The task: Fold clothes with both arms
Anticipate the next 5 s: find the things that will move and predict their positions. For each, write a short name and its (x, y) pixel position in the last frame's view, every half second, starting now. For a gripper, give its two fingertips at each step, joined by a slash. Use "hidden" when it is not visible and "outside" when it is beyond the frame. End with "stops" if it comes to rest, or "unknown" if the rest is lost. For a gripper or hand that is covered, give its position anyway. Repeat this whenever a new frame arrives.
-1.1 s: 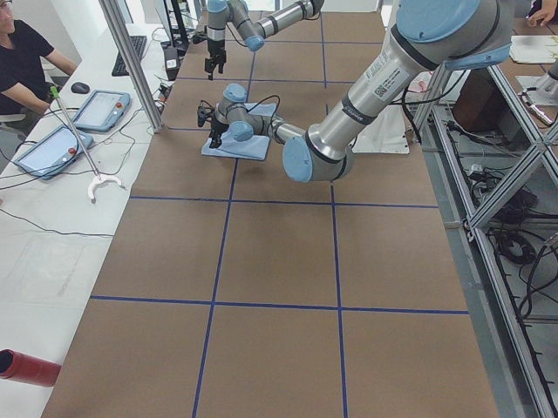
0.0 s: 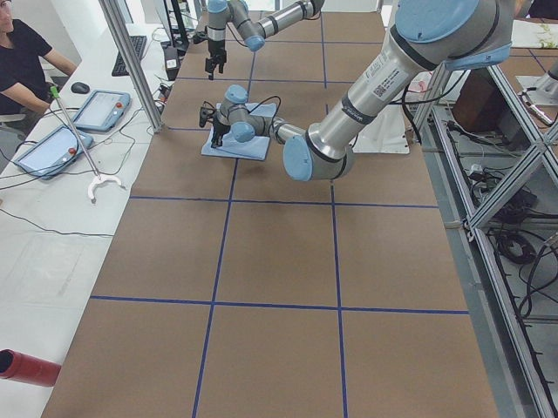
light blue folded shirt: (241, 132) (241, 132) (238, 132) (233, 134) (228, 135) stops
robot's left gripper: (213, 148)/(214, 142) (214, 146)/(214, 142) (213, 144)/(213, 144) (198, 138)/(198, 138) (190, 142)/(190, 140) (188, 148)/(189, 133) (184, 168)/(188, 149) (186, 203)/(195, 182) (196, 253)/(211, 231) (221, 291)/(238, 265) (230, 304)/(245, 276)
robot's right gripper: (212, 81)/(221, 75) (213, 81)/(222, 75) (213, 81)/(222, 75) (213, 81)/(222, 75) (213, 81)/(222, 75) (213, 79)/(222, 73) (220, 60)/(225, 53) (234, 31)/(236, 26) (261, 21)/(259, 16) (272, 16)/(271, 11) (277, 3)/outside

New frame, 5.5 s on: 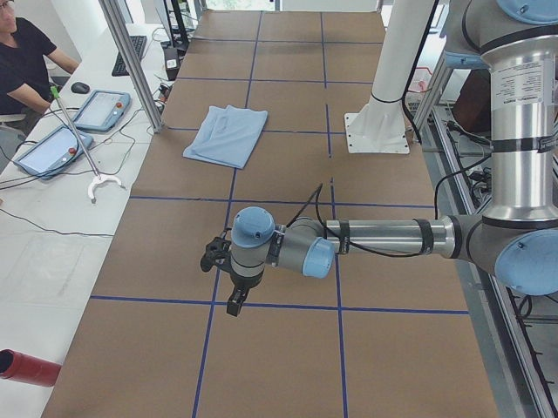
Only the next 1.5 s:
robot's left gripper: (236, 310)/(250, 282) (246, 306)/(258, 276) (255, 303)/(265, 273) (256, 304)/(265, 274)

